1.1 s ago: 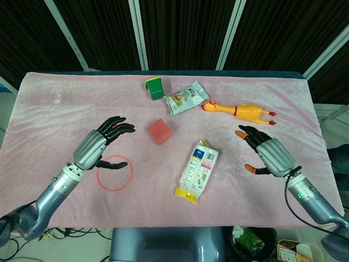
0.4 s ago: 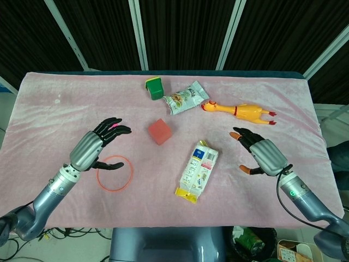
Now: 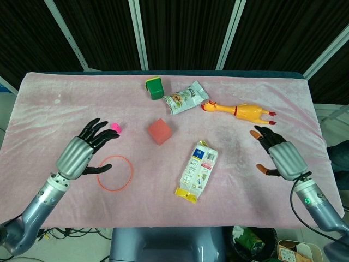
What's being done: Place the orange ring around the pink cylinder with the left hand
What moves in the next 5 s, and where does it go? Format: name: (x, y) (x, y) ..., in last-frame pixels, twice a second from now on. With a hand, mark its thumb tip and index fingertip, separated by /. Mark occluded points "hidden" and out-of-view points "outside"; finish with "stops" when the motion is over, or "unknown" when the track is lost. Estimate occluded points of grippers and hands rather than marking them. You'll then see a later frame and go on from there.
orange ring: (115, 173) (115, 173) (115, 173) (115, 173) (115, 173) (115, 173) (115, 173) (115, 173) (114, 174) (113, 173) (110, 156)
left robot hand: (111, 165)/(119, 136) (52, 189)/(52, 162) (76, 194)/(78, 182) (93, 189)/(95, 182) (101, 191)/(104, 185) (104, 191)/(106, 186) (105, 191)/(106, 187) (105, 191)/(106, 188) (104, 191)/(105, 188) (104, 190)/(105, 187) (102, 173)/(103, 171)
right robot hand: (257, 165)/(250, 132) (303, 187)/(309, 154) (299, 187)/(305, 154) (297, 187)/(305, 154) (299, 186)/(306, 154) (299, 186)/(306, 153) (299, 186)/(306, 153) (298, 186)/(305, 153) stops

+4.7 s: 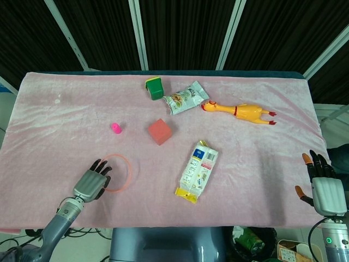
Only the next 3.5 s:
orange ring: (113, 172) (108, 144) (107, 124) (109, 121) (113, 126) (115, 128) stops
left robot hand: (104, 189)/(105, 187) (101, 163)/(102, 161) (101, 143)/(102, 141) (105, 140)/(105, 138) (109, 145)/(110, 140) (109, 149)/(110, 139) (80, 159)/(81, 142) (44, 173)/(42, 147)

